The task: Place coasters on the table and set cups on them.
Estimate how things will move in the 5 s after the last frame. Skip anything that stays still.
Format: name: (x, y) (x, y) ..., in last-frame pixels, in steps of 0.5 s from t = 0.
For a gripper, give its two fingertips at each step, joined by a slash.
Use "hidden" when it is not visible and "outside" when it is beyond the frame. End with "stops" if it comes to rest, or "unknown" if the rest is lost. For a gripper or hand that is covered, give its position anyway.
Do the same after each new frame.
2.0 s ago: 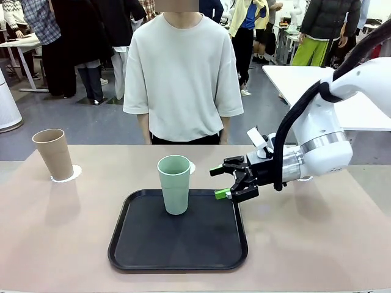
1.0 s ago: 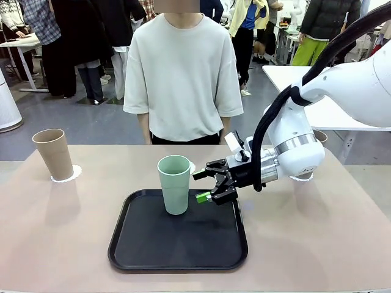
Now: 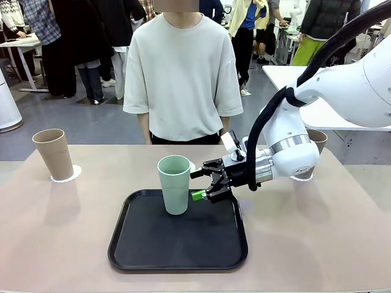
light green cup: (175, 184) (175, 184) (175, 184) (175, 184) (174, 185) (172, 186) (169, 165) (166, 131) (166, 127) (180, 121) (190, 118)
robot's right gripper: (191, 177)/(193, 196) (188, 179)/(190, 198) (183, 182)/(184, 200) (180, 184)/(181, 202) (172, 189)/(173, 201) (170, 189)/(171, 202) (167, 179)/(169, 193) (164, 140)/(164, 148) (163, 137)/(162, 146) (177, 129)/(177, 139) (191, 124)/(189, 134)

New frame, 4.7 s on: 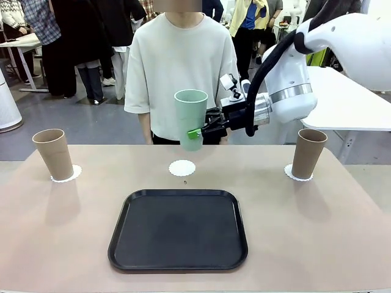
light green cup: (191, 119) (189, 117) (188, 122) (187, 129) (184, 138) (182, 145) (182, 143) (181, 146) stops
robot's right gripper: (188, 125)/(188, 136) (188, 122)/(185, 131) (189, 123)/(186, 132) (185, 133)/(185, 143) (182, 143)/(182, 154) (180, 148)/(180, 159) (181, 146)/(180, 156) (181, 148)/(180, 158) (181, 150)/(180, 160) (182, 149)/(181, 161) (183, 151)/(182, 162)

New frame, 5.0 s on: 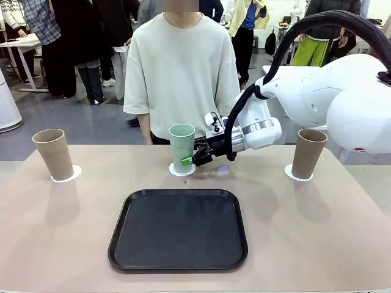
robot's right gripper: (183, 151)/(182, 162) (186, 157)/(185, 168) (196, 152)/(194, 163) (225, 146)/(224, 159) (271, 140)/(271, 157) (284, 127)/(276, 144) (289, 124)/(278, 140) (288, 124)/(277, 141) (292, 128)/(278, 143) (338, 168)/(310, 166) (350, 156)/(348, 143)

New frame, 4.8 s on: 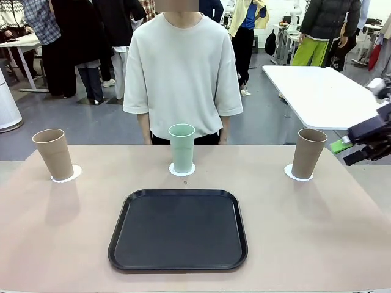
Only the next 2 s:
robot's right gripper: (346, 163)/(331, 151) (371, 152)/(388, 138) outside stops

